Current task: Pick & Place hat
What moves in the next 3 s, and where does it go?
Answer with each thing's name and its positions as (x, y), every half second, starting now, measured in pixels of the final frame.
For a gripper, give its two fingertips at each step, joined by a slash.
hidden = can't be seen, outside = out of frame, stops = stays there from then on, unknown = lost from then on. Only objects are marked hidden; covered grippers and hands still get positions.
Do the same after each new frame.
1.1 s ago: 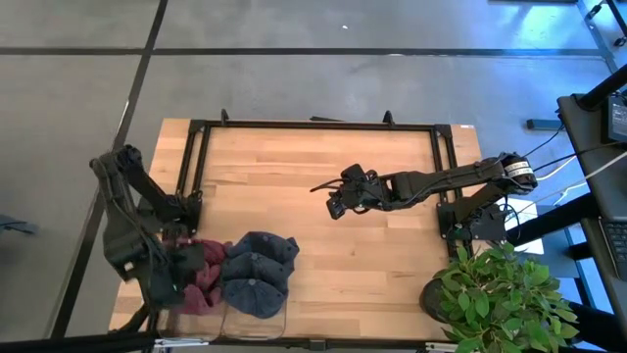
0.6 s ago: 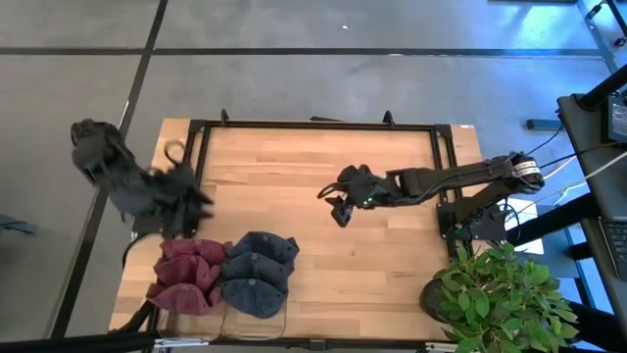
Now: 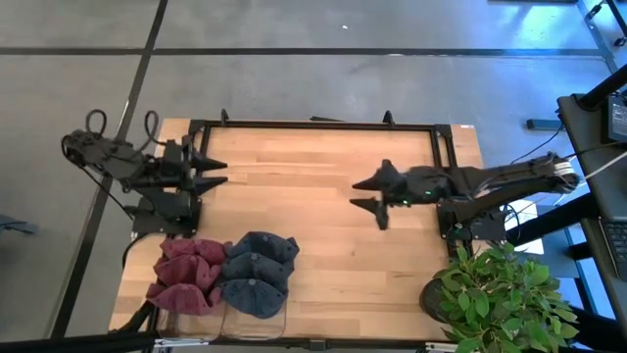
robot's left gripper: (228, 166)/(229, 178) (231, 172)/(231, 182) (240, 183)/(240, 191) (248, 186)/(248, 194) stops
robot's right gripper: (349, 200)/(352, 186) (375, 206)/(374, 193) (384, 208)/(382, 196) (389, 205)/(387, 193) (389, 205)/(387, 193) (391, 206)/(390, 193) (394, 204)/(394, 191)

